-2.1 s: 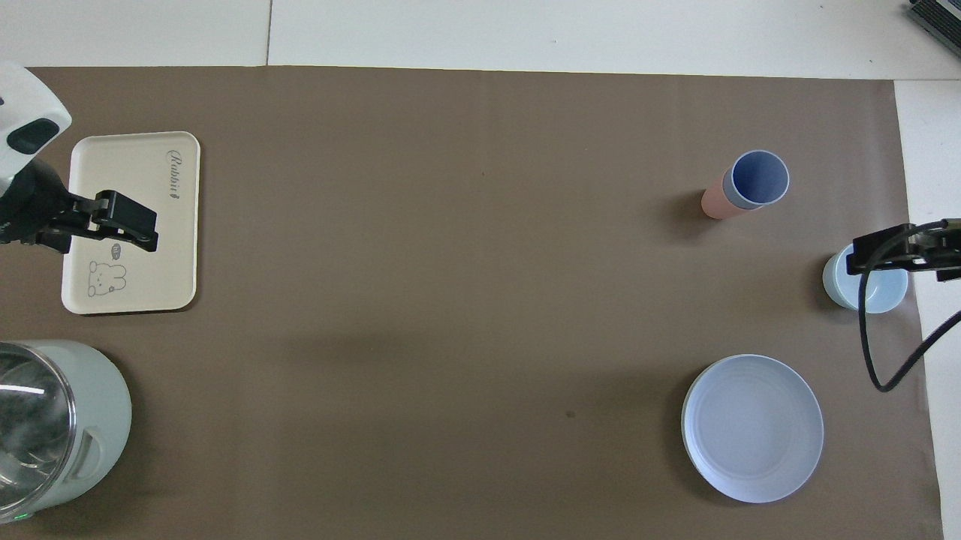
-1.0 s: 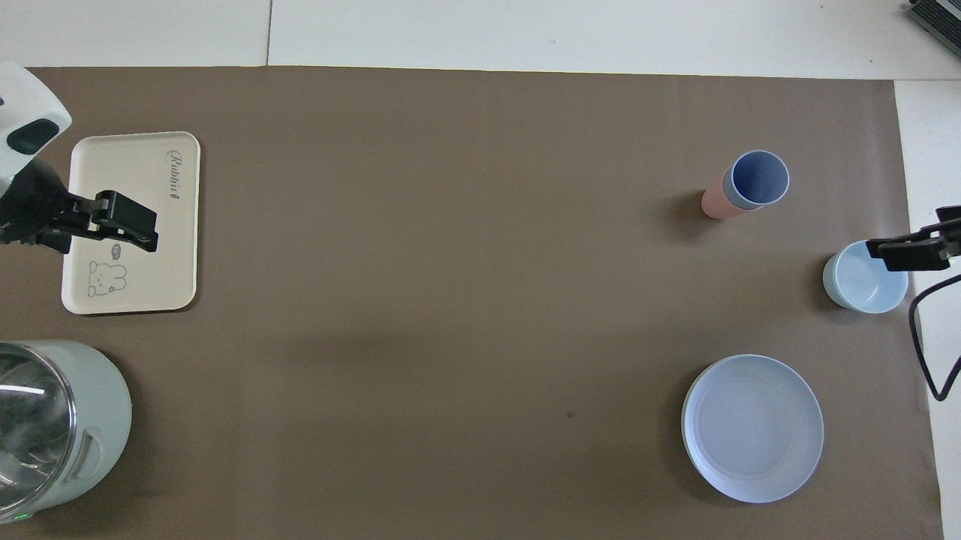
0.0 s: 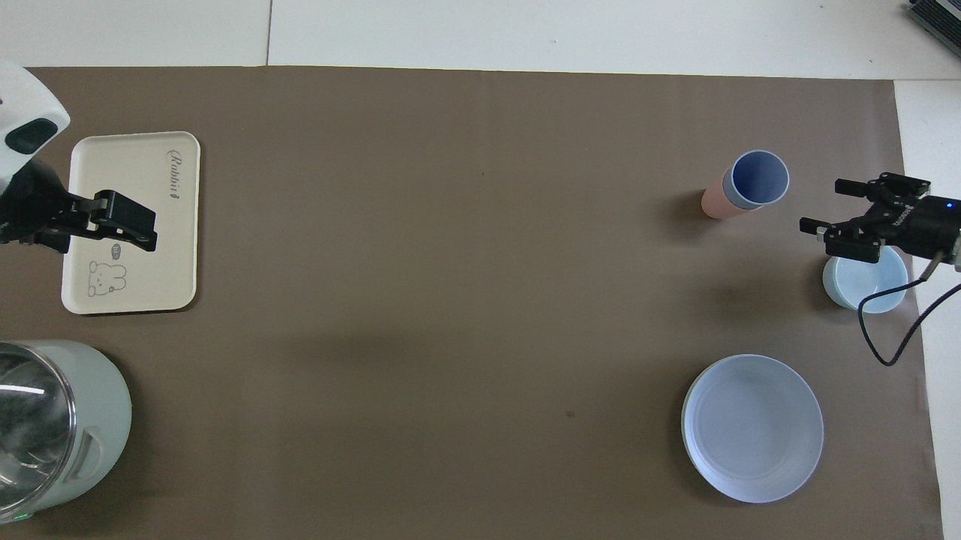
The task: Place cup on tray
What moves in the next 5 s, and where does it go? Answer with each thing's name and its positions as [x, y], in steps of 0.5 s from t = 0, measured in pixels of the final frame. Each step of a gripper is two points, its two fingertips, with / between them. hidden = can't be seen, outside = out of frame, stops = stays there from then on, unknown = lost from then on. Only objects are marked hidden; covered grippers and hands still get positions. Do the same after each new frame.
blue cup: [746, 185] [745, 183] [742, 178] [735, 178] [735, 171] [739, 159] [760, 168] [709, 182] [610, 203] [550, 212] [547, 213]
pink cup: [733, 192] [732, 191] [728, 187] [722, 186] [725, 179] [732, 167] [757, 177] [716, 194] [624, 215] [568, 225] [566, 226]
robot's left gripper: [147, 242]/[65, 244] [132, 190]/[49, 194] [137, 194]/[55, 198] [138, 200]/[57, 195] [140, 205]/[59, 199] [140, 206]/[59, 200] [142, 207]/[61, 200] [172, 223]/[94, 213] [256, 197]/[192, 211] [367, 161]/[325, 199] [468, 165]/[435, 202]
robot's right gripper: [835, 185]/[802, 222] [803, 179]/[772, 215] [766, 171]/[735, 203] [744, 168]/[713, 201] [736, 165]/[707, 195] [745, 146]/[712, 179] [781, 150]/[747, 193] [731, 166]/[696, 216] [632, 196]/[597, 249] [583, 192]/[548, 243] [578, 195]/[543, 246]

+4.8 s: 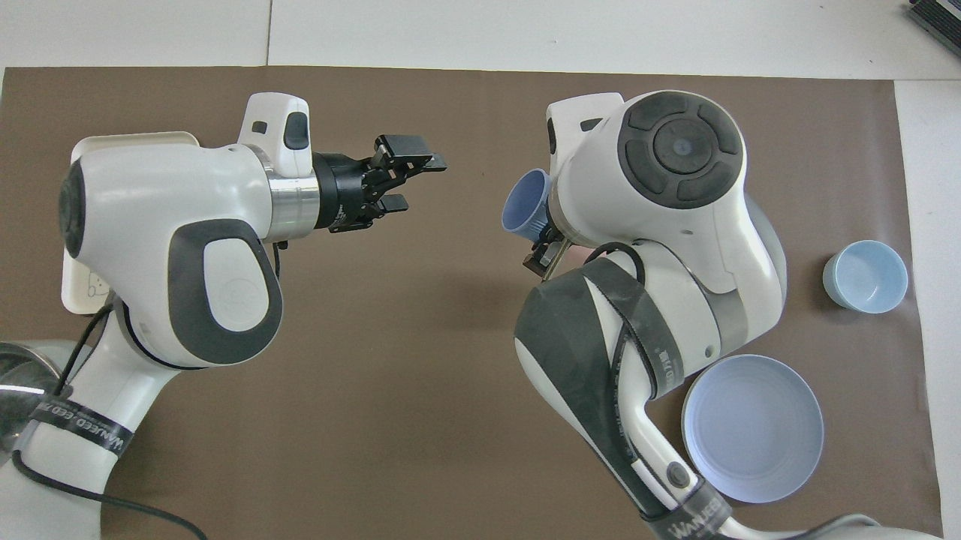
blue cup: [547, 213] [547, 213] [548, 212] [545, 208] [523, 185] [452, 143] [295, 115] [131, 147] [98, 178] [112, 196] [114, 198]
pink cup: [566, 226] [566, 226] [567, 225] [567, 223] [560, 215] [554, 201] [597, 170] [713, 127] [729, 137] [719, 165] [719, 174]
robot's left gripper: [439, 159]/[405, 198] [506, 189]/[473, 220] [529, 211]/[504, 232] [514, 213]/[510, 217] [497, 194]/[493, 197] [432, 143]/[428, 147] [227, 92]/[222, 95] [58, 135]/[54, 136] [45, 181]/[40, 183] [77, 198]/[73, 199] [80, 186]/[60, 194]
robot's right gripper: [578, 195]/[543, 246] [578, 195]/[543, 246] [579, 191]/[544, 243] [576, 191]/[541, 242] [561, 174]/[524, 226] [562, 167]/[524, 218] [602, 131]/[563, 181] [735, 92]/[702, 136] [743, 103]/[713, 136] [731, 147]/[704, 180] [730, 155]/[704, 188]

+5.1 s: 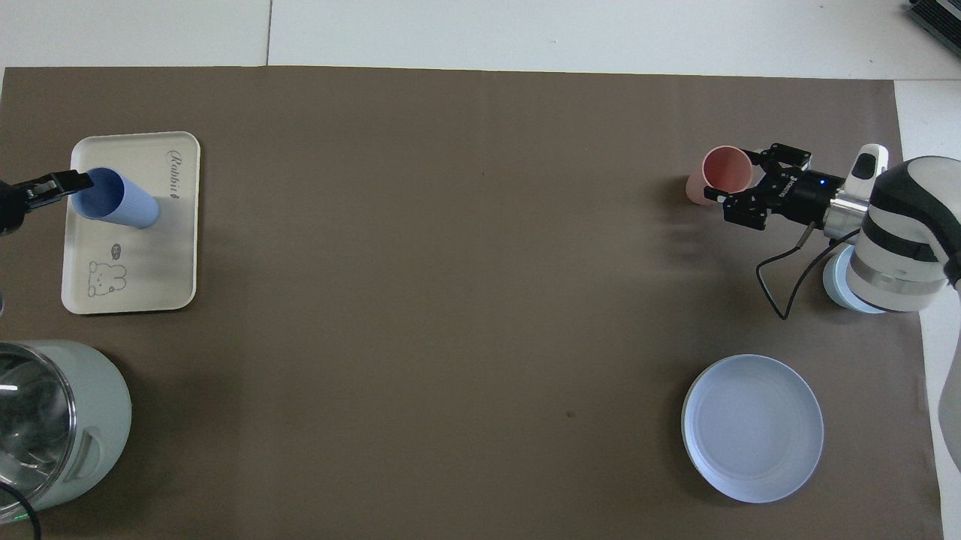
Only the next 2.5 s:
robot's left gripper: [81, 178]/[50, 191] [46, 173]/outside [87, 209]/[11, 196] [79, 211]/outside [111, 207]/[29, 199] [105, 211]/[21, 208]
robot's right gripper: [732, 153]/[705, 188] [774, 119]/[738, 164] [848, 134]/[806, 191] [912, 184]/[841, 224] outside/[893, 256] outside/[888, 270]

